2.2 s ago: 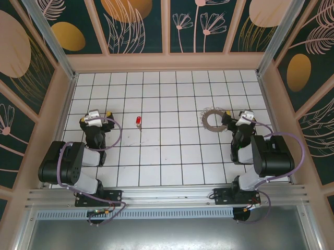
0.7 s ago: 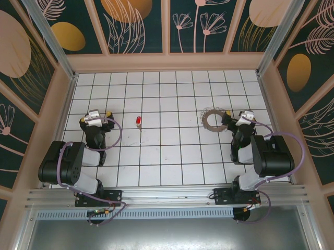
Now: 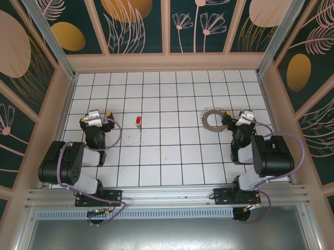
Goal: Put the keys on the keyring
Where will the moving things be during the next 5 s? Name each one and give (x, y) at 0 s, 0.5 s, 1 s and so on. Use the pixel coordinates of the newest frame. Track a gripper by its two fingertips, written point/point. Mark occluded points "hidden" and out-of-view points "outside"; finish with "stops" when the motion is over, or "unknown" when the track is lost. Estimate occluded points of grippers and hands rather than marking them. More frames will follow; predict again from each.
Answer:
robot's left gripper: (88, 116)/(107, 112) (88, 116)/(106, 112) (88, 116)/(106, 112) (88, 116)/(106, 112) (88, 116)/(106, 112) (88, 116)/(107, 112) (86, 109)/(105, 105) (107, 94)/(123, 93) (136, 113)/(147, 114) (133, 122)/(145, 123) (132, 121)/(144, 122)
robot's right gripper: (230, 111)/(247, 116) (230, 111)/(247, 116) (230, 111)/(247, 116) (230, 111)/(247, 116) (230, 111)/(247, 116) (230, 112)/(248, 116) (230, 105)/(249, 109) (211, 103)/(229, 104) (201, 119)/(216, 120) (203, 121)/(214, 121) (205, 125)/(212, 125)

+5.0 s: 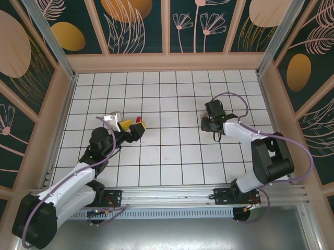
robot's right gripper: (205, 125)/(212, 125) (205, 126)/(211, 127) (205, 126)/(210, 126) (205, 126)/(210, 126) (204, 126)/(208, 126) (205, 126)/(207, 126) (200, 132)/(200, 132) (203, 129)/(210, 129) (209, 126)/(214, 127) (208, 128)/(212, 128) (207, 127)/(210, 127)

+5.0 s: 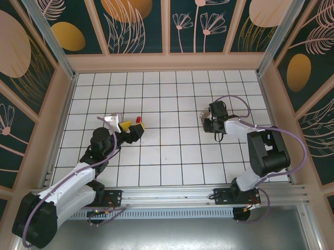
metal disc with keyrings: (214, 120) (214, 120) (213, 120) (199, 123) (176, 135) (164, 152) (164, 155) stops
robot's left gripper: (132, 122)/(143, 124) (132, 122)/(143, 124) (132, 123)/(143, 125) (136, 117)/(144, 119) (144, 112)/(149, 117) (160, 132)/(163, 142) (168, 139)/(170, 145) (169, 143)/(169, 143) (168, 143)/(168, 143) (168, 144)/(168, 144) (167, 145)/(167, 145)
robot's right gripper: (207, 127)/(210, 127) (206, 127)/(208, 127) (207, 126)/(207, 126) (197, 121)/(197, 121) (175, 135)/(175, 135) (173, 144)/(173, 144) (172, 145)/(172, 145) (171, 143)/(171, 143) (171, 143)/(171, 142) (170, 145)/(170, 144) (170, 145)/(170, 145)

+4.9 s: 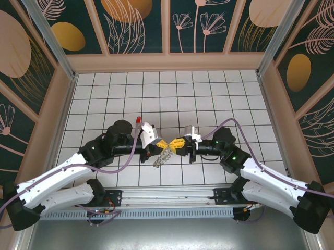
metal disc with keyrings: (165, 155) (165, 154) (165, 153) (165, 154) (169, 155) (170, 156) (168, 157) (165, 158) (162, 160) (159, 164) (162, 160)
robot's right gripper: (170, 146)/(170, 146) (171, 144)/(171, 144) (171, 142)/(171, 142) (170, 145)/(170, 145) (174, 144)/(176, 138) (173, 150)/(175, 143) (170, 152)/(172, 143) (167, 152)/(168, 146) (167, 152)/(168, 147) (168, 150)/(168, 149) (169, 149)/(169, 149)

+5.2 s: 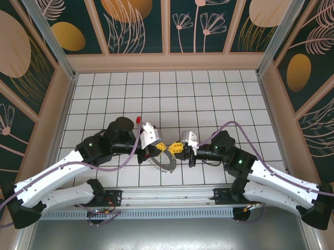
metal disc with keyrings: (162, 159) (168, 157) (167, 155) (166, 159) (166, 161) (169, 160) (168, 159) (169, 156) (171, 156) stops
robot's left gripper: (165, 148)/(165, 148) (165, 147)/(165, 147) (164, 149)/(164, 149) (165, 151)/(165, 151) (165, 152)/(165, 152) (164, 152)/(164, 152) (164, 153)/(164, 153) (159, 141)/(162, 150) (162, 139)/(165, 149) (166, 143)/(168, 152) (170, 145)/(171, 152)
robot's right gripper: (170, 149)/(170, 149) (170, 160)/(170, 155) (169, 155)/(172, 145) (167, 154)/(170, 145) (167, 152)/(169, 145) (166, 156)/(167, 150) (166, 152)/(166, 152) (173, 147)/(173, 147) stops

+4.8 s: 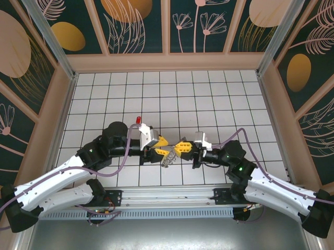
metal disc with keyrings: (174, 153) (173, 157) (175, 155) (171, 156) (167, 157) (166, 159) (168, 161) (169, 164) (170, 167) (168, 168) (168, 165)
robot's left gripper: (168, 144)/(169, 152) (171, 146)/(172, 151) (173, 149)/(173, 150) (171, 150)/(171, 150) (167, 150)/(167, 150) (164, 154)/(164, 154) (164, 154)/(164, 154) (164, 154)/(164, 154) (166, 153)/(166, 158) stops
robot's right gripper: (175, 148)/(175, 148) (176, 149)/(176, 149) (176, 149)/(176, 149) (174, 149)/(176, 143) (172, 154)/(174, 148) (171, 154)/(173, 149) (167, 156)/(168, 152) (167, 155)/(167, 155) (171, 159)/(171, 159) (172, 159)/(172, 159) (172, 156)/(172, 156)

